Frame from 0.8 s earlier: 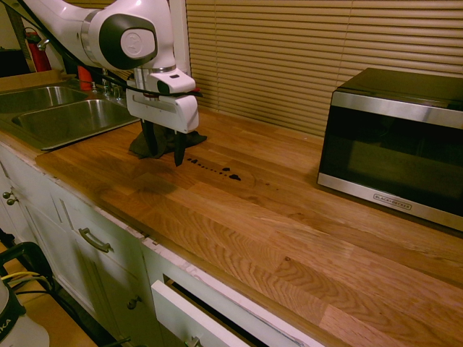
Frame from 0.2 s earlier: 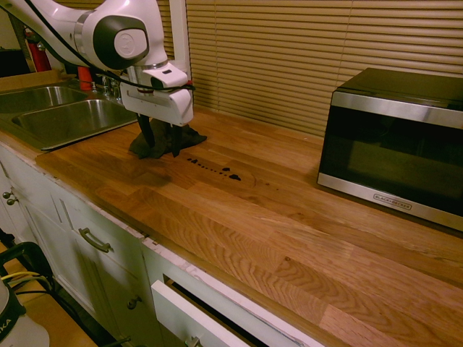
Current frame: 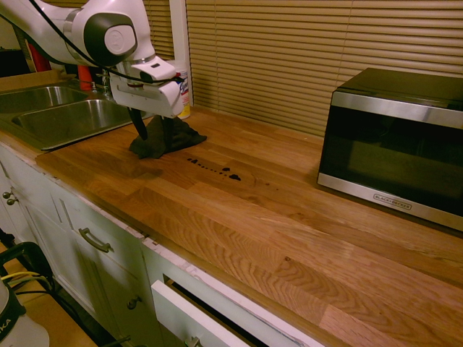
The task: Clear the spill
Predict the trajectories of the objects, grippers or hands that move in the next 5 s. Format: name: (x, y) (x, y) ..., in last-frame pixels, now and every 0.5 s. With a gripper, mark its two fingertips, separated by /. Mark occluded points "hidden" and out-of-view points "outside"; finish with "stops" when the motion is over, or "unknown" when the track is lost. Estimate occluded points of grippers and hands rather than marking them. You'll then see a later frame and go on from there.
dark cloth: (166, 137) (166, 137) (166, 137) (166, 137) (166, 137) (166, 137) (167, 137) (168, 138) (170, 140) (176, 143) (191, 149)
gripper: (168, 143)/(146, 135) (161, 124)/(139, 119) (161, 116)/(141, 112) (172, 120)/(153, 117) (175, 122)/(157, 118) (175, 125)/(160, 122) (171, 124)/(163, 122) (172, 124)/(170, 123) (178, 128)/(176, 127) (187, 135)/(184, 134) (206, 142)/(204, 141)

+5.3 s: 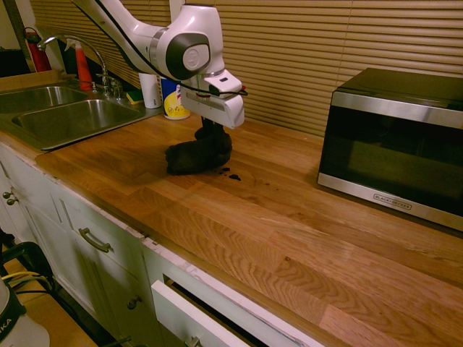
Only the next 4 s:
dark cloth: (200, 152) (226, 161) (248, 173) (231, 166) (213, 159) (196, 152) (182, 146) (167, 139) (157, 134)
gripper: (216, 145)/(214, 144) (241, 157)/(239, 155) (266, 170)/(263, 168) (253, 158)/(250, 156) (220, 145)/(218, 144) (189, 132)/(186, 131) (166, 126)/(164, 125) (152, 116)/(150, 116) (152, 117)/(149, 117)

